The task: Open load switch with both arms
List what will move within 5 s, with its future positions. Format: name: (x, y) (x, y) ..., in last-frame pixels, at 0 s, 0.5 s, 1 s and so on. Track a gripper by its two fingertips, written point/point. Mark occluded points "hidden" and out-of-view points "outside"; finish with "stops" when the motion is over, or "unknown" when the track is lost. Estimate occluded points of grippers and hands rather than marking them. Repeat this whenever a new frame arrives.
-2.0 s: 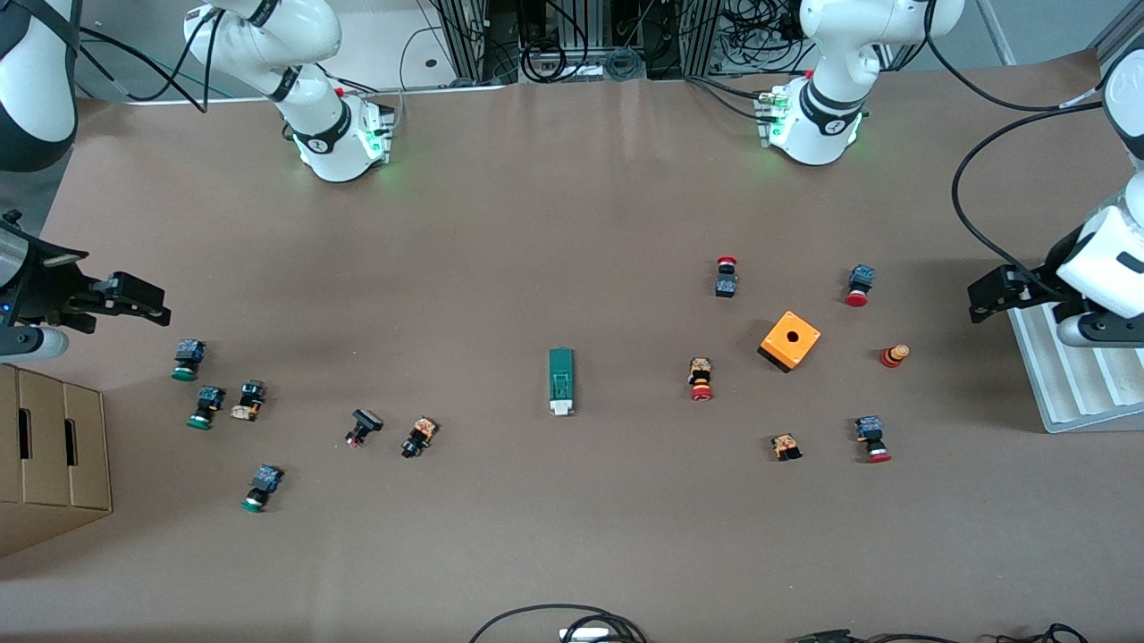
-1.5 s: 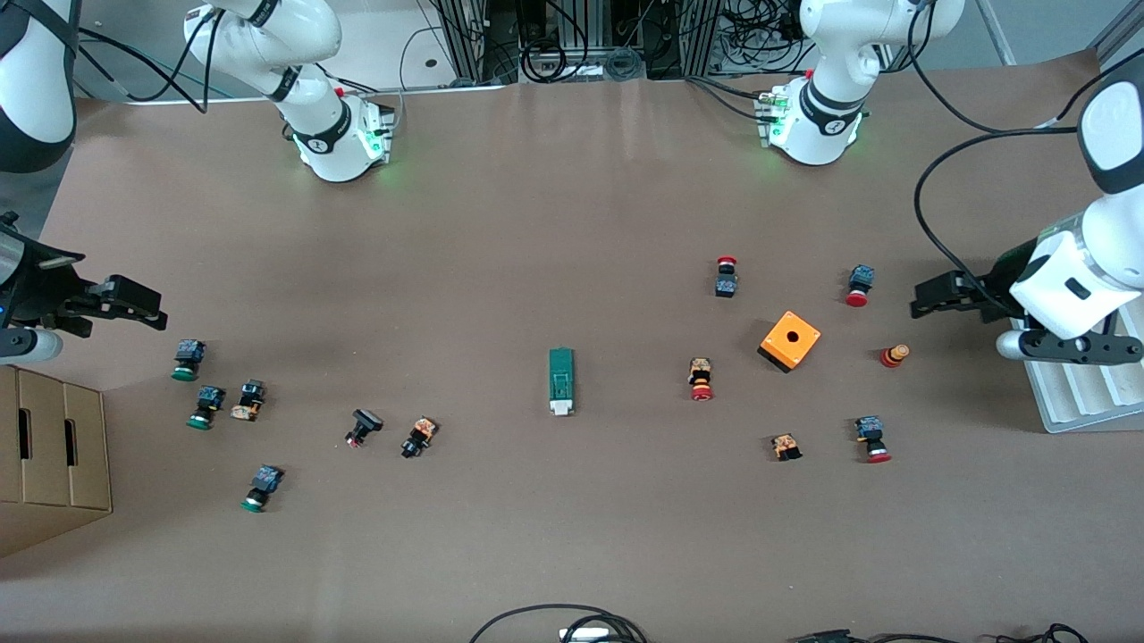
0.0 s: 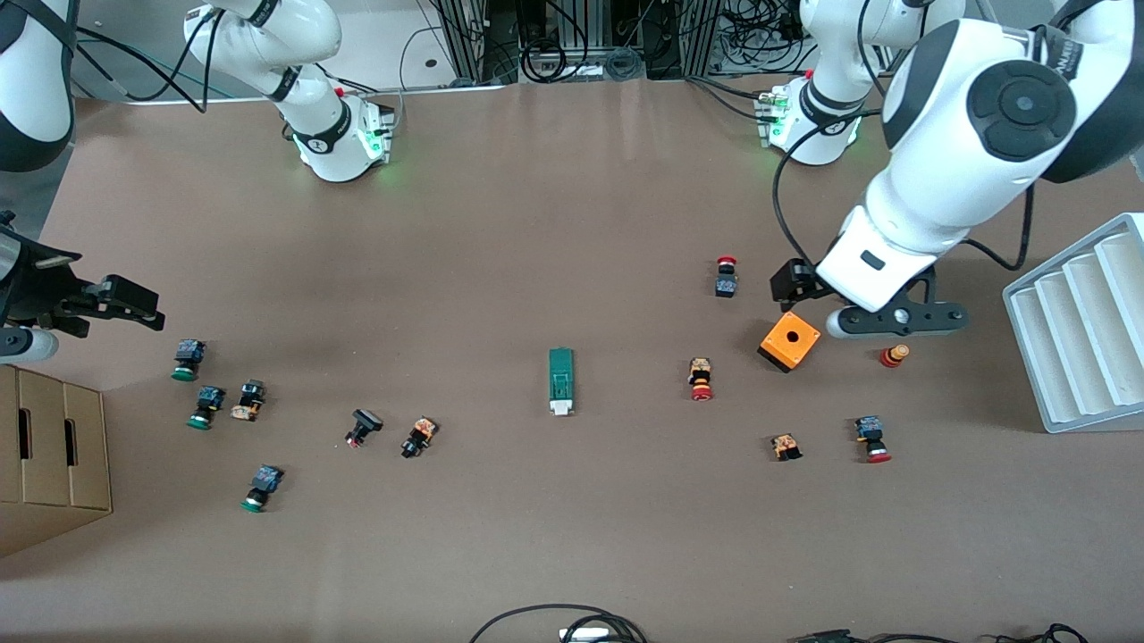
robot's left gripper: (786, 307)/(855, 303) (706, 307)/(771, 297) (640, 317)/(700, 299) (570, 321)/(622, 299) (536, 331)/(583, 311) (527, 337)/(573, 325) (534, 348)/(579, 340) (539, 359)/(584, 353) (542, 364)/(587, 360) stops
robot's right gripper: (92, 330)/(160, 324) (127, 340)/(189, 332) (134, 343)/(194, 336) (183, 359)/(236, 351) (224, 383)/(270, 374) (253, 389)/(298, 379) (268, 393)/(312, 384) (316, 409)/(356, 400) (364, 415)/(399, 408) (396, 420)/(431, 413) (421, 417)/(455, 410)

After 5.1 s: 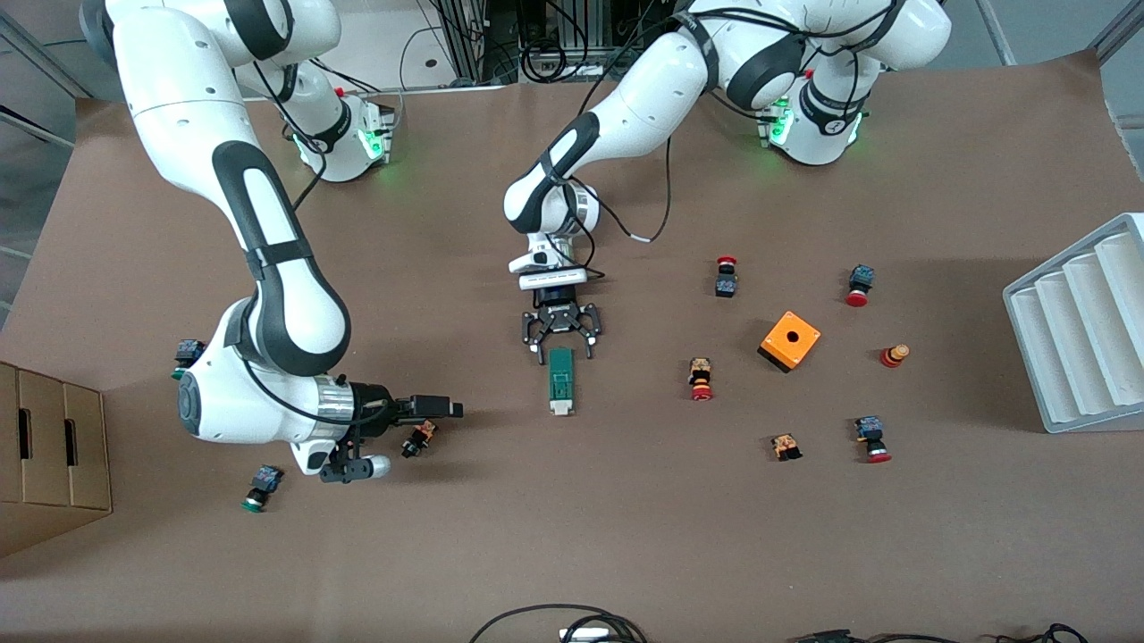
robot's right gripper: (424, 418)/(459, 411) (454, 427)/(490, 420) (476, 430)/(509, 425) (483, 438)/(515, 428) (503, 436)/(535, 426) (511, 434)/(543, 425) (524, 431)/(556, 423) (532, 428)/(564, 419) (537, 427)/(569, 417) (541, 426)/(573, 417) (547, 423)/(579, 413)

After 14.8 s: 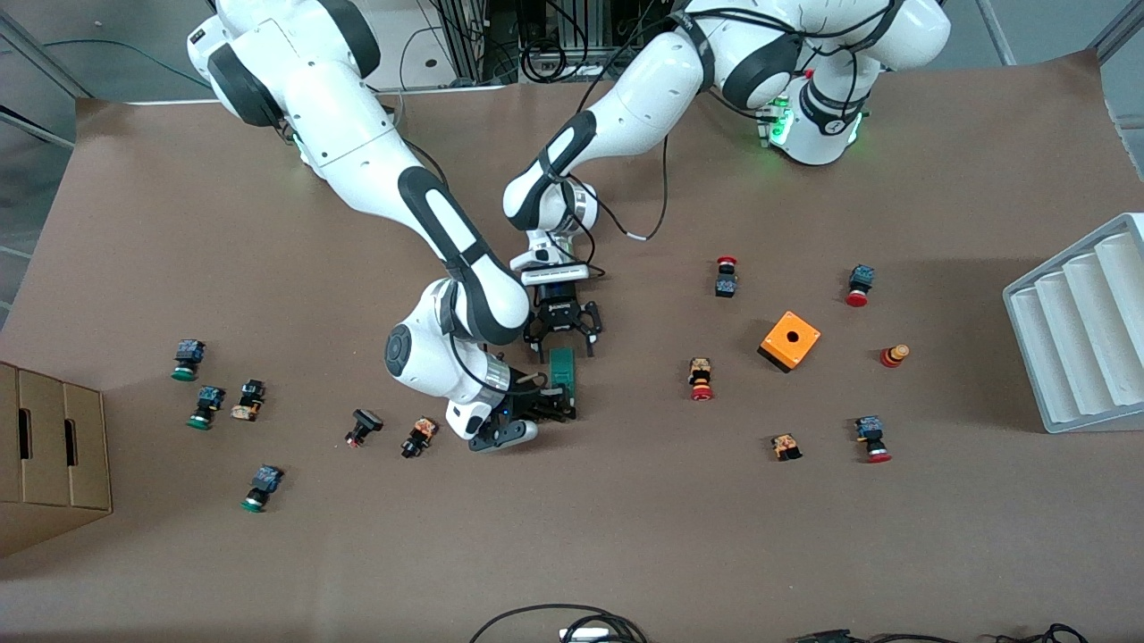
robot's right gripper: (565, 417)/(574, 414) (565, 414)/(573, 412) (565, 413)/(573, 410) (564, 410)/(573, 407) (563, 406)/(572, 403) (558, 401)/(565, 398) stops

